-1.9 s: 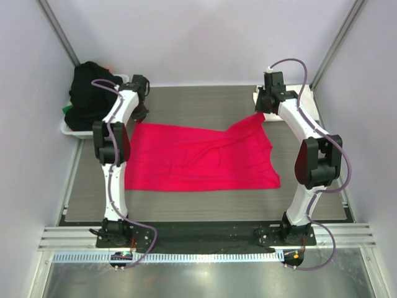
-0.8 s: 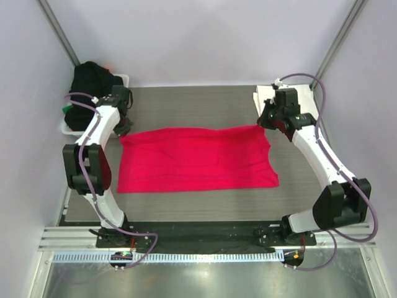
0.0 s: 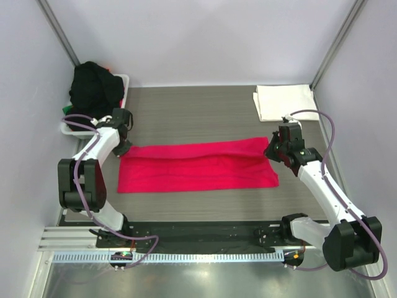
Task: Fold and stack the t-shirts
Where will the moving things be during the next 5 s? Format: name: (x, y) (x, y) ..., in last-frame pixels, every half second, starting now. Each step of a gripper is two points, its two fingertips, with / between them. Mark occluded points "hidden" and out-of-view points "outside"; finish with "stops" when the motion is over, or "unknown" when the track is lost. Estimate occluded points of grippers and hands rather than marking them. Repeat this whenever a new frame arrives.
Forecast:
red t-shirt: (198, 166) (198, 167) (198, 167) (196, 160) (196, 154) (210, 155) stops
robot's left gripper: (121, 155)/(121, 155) (113, 175)/(126, 164) (125, 160)/(139, 151) (135, 169)/(149, 163) (165, 189)/(180, 182) (210, 208)/(227, 200) (191, 185)/(210, 177) (171, 198)/(186, 191) (182, 210)/(194, 204) (190, 212)/(191, 211) (201, 214)/(201, 214)
robot's right gripper: (266, 152)/(266, 152) (263, 163)/(277, 173) (246, 160)/(259, 168) (241, 148)/(254, 157) (216, 104)/(226, 112) (206, 95)/(216, 102) (210, 90)/(224, 99) (234, 175)/(250, 181) (237, 211)/(247, 215) (237, 212)/(239, 213) (240, 207)/(240, 207)

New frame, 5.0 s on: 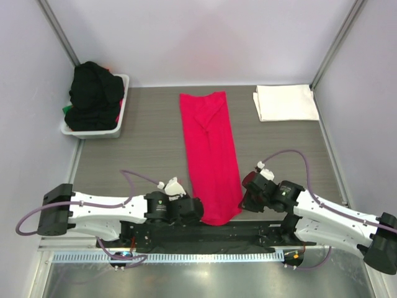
red t-shirt: (211, 158) (209, 140) (209, 135) (208, 133) (208, 132) (208, 132) (208, 132) (208, 132) (208, 133) (208, 133) (207, 141)
robot's left gripper: (200, 213)/(200, 213) (185, 178)/(185, 178) (184, 143)/(184, 143) (181, 141)/(182, 140) (174, 132)/(188, 125) (174, 146)/(189, 139) (186, 168)/(198, 163) (192, 169)/(198, 165) (191, 172)/(192, 171) (192, 172)/(192, 172) (191, 180)/(191, 180)
robot's right gripper: (240, 206)/(240, 206) (240, 169)/(241, 169) (236, 134)/(236, 134) (231, 128)/(231, 128) (222, 117)/(238, 120) (226, 135)/(242, 138) (233, 160)/(245, 163) (235, 161)/(241, 164) (234, 163)/(240, 165) (236, 166)/(239, 167) (240, 169)/(240, 169)

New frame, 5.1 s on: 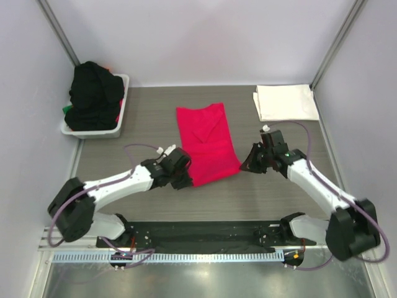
red t-shirt: (207, 145) (214, 163) (215, 163) (214, 158) (217, 149) (218, 148) (217, 148) (216, 149) (216, 152) (217, 155) (217, 156)
robot's left gripper: (192, 184)/(192, 184) (192, 185)/(192, 185) (185, 161)/(185, 161) (181, 145)/(181, 145) (173, 134)/(182, 128) (170, 135)/(181, 129) (207, 157)/(215, 153) (200, 165)/(207, 163) (177, 149)/(191, 150) (154, 163)/(168, 162) (143, 172)/(158, 171)
robot's right gripper: (242, 168)/(242, 168) (253, 177)/(253, 177) (249, 152)/(249, 152) (238, 132)/(239, 132) (234, 120)/(241, 123) (232, 123)/(250, 130) (230, 157)/(241, 162) (229, 162)/(239, 167) (226, 162)/(243, 169) (241, 145)/(255, 154) (240, 138)/(250, 145)

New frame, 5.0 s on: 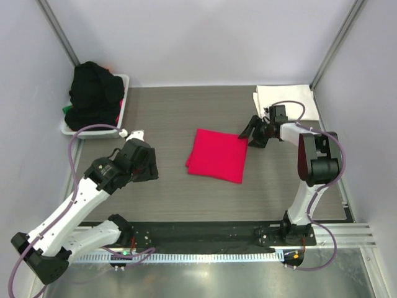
red t-shirt: (217, 156) (216, 156) (237, 146) (260, 123) (280, 103) (280, 97) (282, 96) (283, 100) stops
robot's left gripper: (143, 173)/(157, 171) (138, 176)/(152, 174) (134, 175)/(149, 172) (134, 174)/(148, 171) (134, 174)/(148, 171) (134, 174)/(149, 171) (134, 174)/(149, 171) (135, 175)/(149, 172) (134, 175)/(149, 172) (126, 174)/(149, 168) (121, 174)/(143, 167)
robot's right gripper: (239, 138)/(249, 145) (240, 143)/(241, 143) (256, 127)/(257, 127) (278, 89)/(279, 89) (289, 78)/(289, 78) (291, 69)/(291, 69) (292, 71)/(293, 71) (294, 76)/(295, 76) (297, 78)/(315, 83) (282, 53)/(301, 65) (222, 170)/(238, 176)

